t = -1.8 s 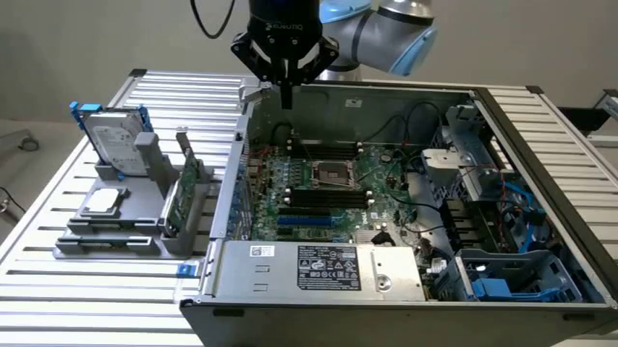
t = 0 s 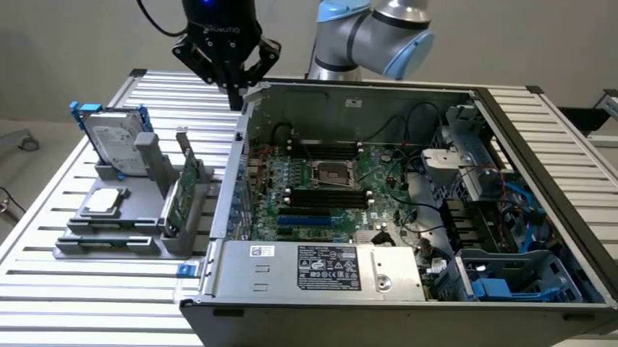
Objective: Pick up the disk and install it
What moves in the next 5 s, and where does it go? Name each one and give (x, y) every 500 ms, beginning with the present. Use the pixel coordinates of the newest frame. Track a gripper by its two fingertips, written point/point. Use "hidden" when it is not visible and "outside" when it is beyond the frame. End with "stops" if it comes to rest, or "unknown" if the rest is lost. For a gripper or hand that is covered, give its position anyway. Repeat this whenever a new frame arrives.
gripper: (239, 107)/(239, 107) (223, 109)/(222, 109) (207, 111)/(207, 111) (191, 113)/(191, 113) (175, 115)/(175, 115) (160, 114)/(160, 114) (145, 111)/(144, 111) (131, 107)/(131, 107) (119, 102)/(119, 102) (109, 96)/(109, 96) (100, 91)/(100, 91)

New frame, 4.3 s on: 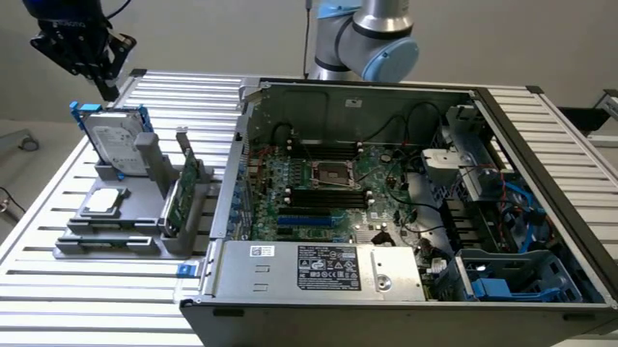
gripper: (113, 99)/(113, 99) (104, 93)/(104, 93) (95, 88)/(94, 88) (89, 86)/(89, 86) stops

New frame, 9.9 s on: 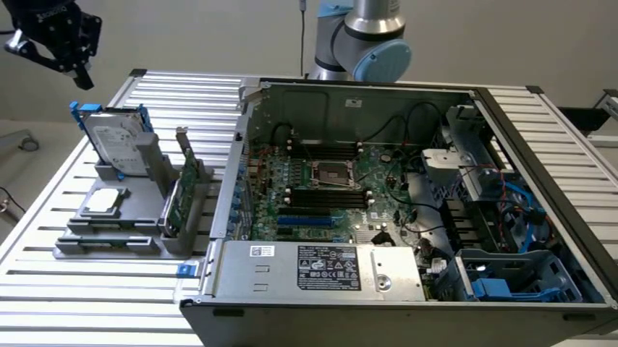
gripper: (86, 87)/(85, 87) (85, 87)/(85, 87) (85, 87)/(85, 87) (85, 87)/(85, 87) (85, 87)/(85, 87) (85, 87)/(84, 88) (87, 85)/(82, 92) (91, 87)/(83, 99) (92, 92)/(85, 104) (93, 96)/(87, 108) (93, 97)/(86, 109)

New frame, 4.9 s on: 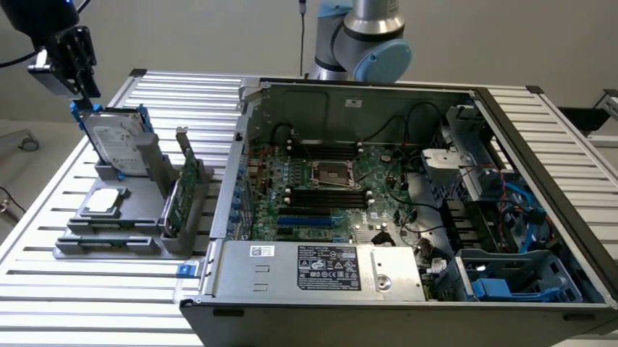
gripper: (93, 97)/(86, 109) (93, 100)/(87, 112) (95, 105)/(89, 117) (97, 110)/(90, 122) (98, 114)/(92, 126) (99, 118)/(93, 130) (101, 121)/(95, 133) stops

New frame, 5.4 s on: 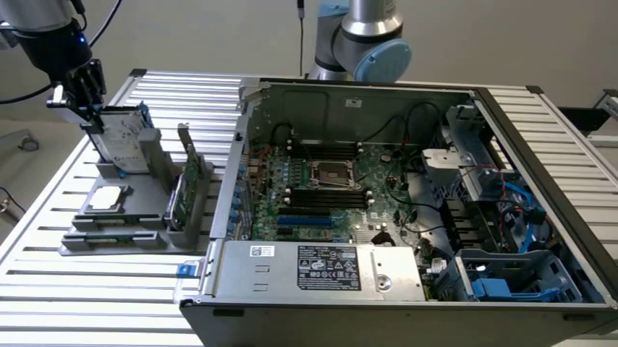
hard disk in blue caddy: (119, 139) (119, 139) (119, 139) (119, 139) (118, 137) (117, 135) (117, 135) (116, 133) (115, 131) (114, 128) (113, 125)
gripper: (102, 124)/(97, 132) (102, 124)/(97, 132) (102, 124)/(97, 133) (102, 124)/(97, 133) (101, 122)/(97, 131) (98, 117)/(93, 126) (98, 117)/(93, 126) (99, 118)/(94, 126) (99, 118)/(95, 127) (99, 119)/(95, 127) (96, 113)/(91, 121)

